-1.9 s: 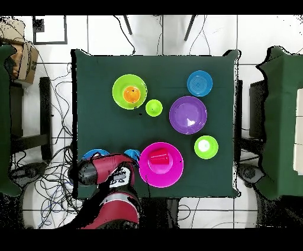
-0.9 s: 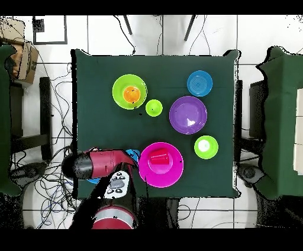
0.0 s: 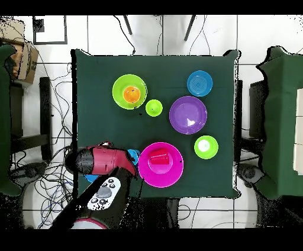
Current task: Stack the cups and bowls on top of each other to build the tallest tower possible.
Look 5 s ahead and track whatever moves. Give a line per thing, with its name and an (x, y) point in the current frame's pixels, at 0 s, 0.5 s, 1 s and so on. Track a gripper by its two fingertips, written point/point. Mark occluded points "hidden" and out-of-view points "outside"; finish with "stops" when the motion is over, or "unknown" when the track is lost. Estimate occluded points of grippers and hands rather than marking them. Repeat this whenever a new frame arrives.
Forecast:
gripper: (116, 148)/(120, 156) (124, 150)/(126, 158) (126, 153)/(128, 162) (125, 152)/(127, 161) (121, 150)/(122, 159) (118, 148)/(118, 157) (117, 145)/(117, 154) (115, 146)/(115, 155) (114, 147)/(114, 156) (111, 147)/(111, 156) (111, 143)/(110, 151)

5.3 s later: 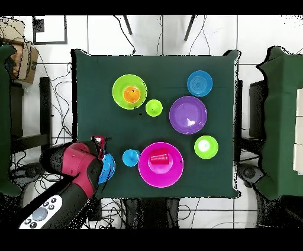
gripper: (113, 140)/(113, 149) (117, 140)/(117, 149) (116, 144)/(115, 153) (114, 151)/(113, 160) (114, 152)/(112, 161) (111, 156)/(110, 165) (113, 159)/(112, 168) (114, 159)/(113, 168) (113, 158)/(112, 167) (109, 151)/(109, 161) (96, 154)/(98, 163)

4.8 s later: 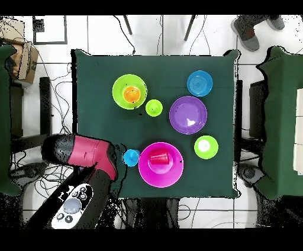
gripper: (104, 152)/(105, 162) (87, 155)/(90, 164) (77, 156)/(83, 163) (73, 156)/(80, 162) (76, 156)/(83, 162) (84, 159)/(91, 165) (91, 161)/(98, 167) (95, 162)/(102, 167) (97, 162)/(103, 168) (98, 162)/(104, 168) (92, 159)/(98, 166)

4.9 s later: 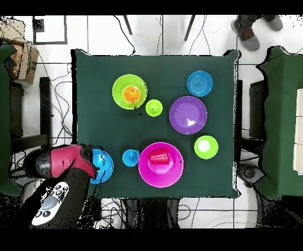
large blue bowl: (96, 166) (96, 166) (96, 166) (96, 166) (95, 166) (96, 166) (97, 167) (97, 167) (98, 168) (101, 172) (103, 174)
gripper: (94, 159)/(100, 166) (89, 160)/(94, 168) (90, 161)/(94, 170) (90, 153)/(94, 161) (91, 150)/(95, 158) (90, 147)/(94, 155) (90, 147)/(94, 154) (89, 147)/(93, 154) (91, 151)/(95, 159) (95, 155)/(98, 163) (98, 159)/(98, 159)

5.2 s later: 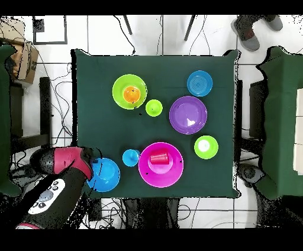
large blue bowl: (103, 175) (103, 174) (105, 171) (111, 159) (114, 142) (117, 127) (122, 128) (123, 132) (120, 133) (117, 130) (117, 128)
gripper: (98, 158)/(98, 158) (98, 158)/(98, 158) (100, 155)/(100, 155) (106, 141)/(106, 141) (112, 118)/(112, 118) (111, 107)/(111, 107) (117, 111)/(117, 111) (119, 116)/(119, 116) (117, 116)/(117, 116) (111, 111)/(111, 111) (110, 110)/(110, 110)

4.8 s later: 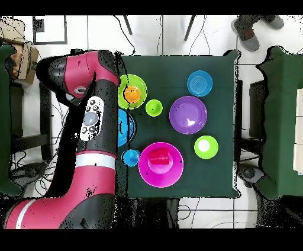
large blue bowl: (116, 128) (117, 129) (120, 125) (122, 125) (122, 125) (116, 123) hidden hidden hidden hidden (116, 113)
gripper: (110, 109)/(110, 109) (111, 111)/(111, 111) (117, 109)/(117, 109) (120, 108)/(120, 108) (117, 107)/(117, 107) (113, 107)/(113, 107) (110, 102)/(110, 102) (113, 101)/(113, 101) (116, 98)/(116, 98) (117, 97)/(117, 97) (113, 97)/(113, 97)

